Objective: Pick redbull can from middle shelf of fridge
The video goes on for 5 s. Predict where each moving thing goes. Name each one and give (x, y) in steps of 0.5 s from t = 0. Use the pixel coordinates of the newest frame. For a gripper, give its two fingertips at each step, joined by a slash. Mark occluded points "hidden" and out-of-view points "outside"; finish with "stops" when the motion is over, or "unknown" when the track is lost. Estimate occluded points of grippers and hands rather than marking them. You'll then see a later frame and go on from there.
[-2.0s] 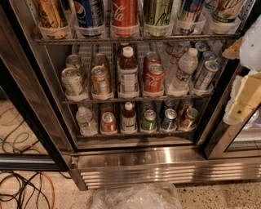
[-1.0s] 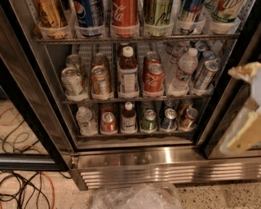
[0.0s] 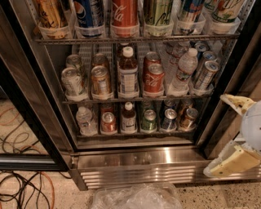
robot gripper: (204, 173)/(221, 97) (188, 155)/(217, 91) (169, 137)/(210, 89) (155, 124)/(203, 85) (154, 119)/(204, 87) (161, 116)/(213, 93) (178, 114)/(232, 102) (178, 114)/(232, 101) (176, 118)/(231, 106) (173, 121)/(229, 110) (170, 118)/(225, 106)

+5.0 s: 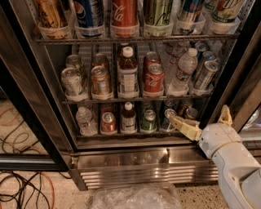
robot gripper: (170, 118)/(225, 106) (159, 113)/(215, 105) (156, 110)/(211, 105) (156, 107)/(212, 104) (157, 105)/(212, 102) (159, 98)/(215, 98) (162, 95)/(217, 96) (166, 96)/(221, 99) (173, 96)/(229, 102) (176, 95)/(227, 101) (182, 93)/(221, 97)

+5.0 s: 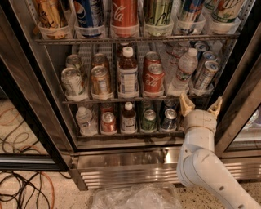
robot gripper: (182, 93)/(221, 97) (185, 93)/(218, 96) (192, 91)/(210, 94) (191, 91)/(210, 94) (188, 89)/(210, 91) (190, 84)/(211, 87) (193, 77)/(214, 81) (197, 75)/(219, 80) (195, 74)/(218, 79) (194, 74)/(217, 77) (193, 74)/(215, 75)

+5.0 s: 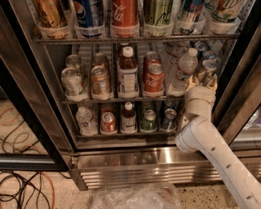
silver and blue Red Bull can: (205, 74) (205, 75) (205, 74) (205, 72) (209, 68) (213, 67) (215, 70) (214, 73) (210, 75) (206, 76) (201, 76)
robot gripper: (193, 74)/(215, 75) (193, 74)/(214, 76) (193, 74)/(215, 76) (194, 72)/(216, 73) (197, 68)/(220, 70) (201, 66)/(224, 70) (202, 69)/(226, 71) (200, 75)/(225, 74) (196, 78)/(222, 76) (191, 79)/(218, 76) (187, 81)/(213, 77)

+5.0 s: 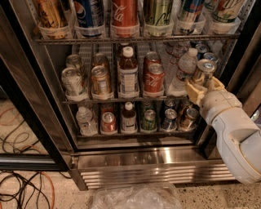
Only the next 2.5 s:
silver and blue Red Bull can: (201, 76) (195, 87) (187, 94) (177, 99) (167, 102) (156, 106)
robot gripper: (187, 81)/(213, 77) (181, 91)/(207, 87) (172, 99)/(199, 93) (162, 105)/(190, 97) (150, 110)/(180, 99) (139, 116)/(169, 101)

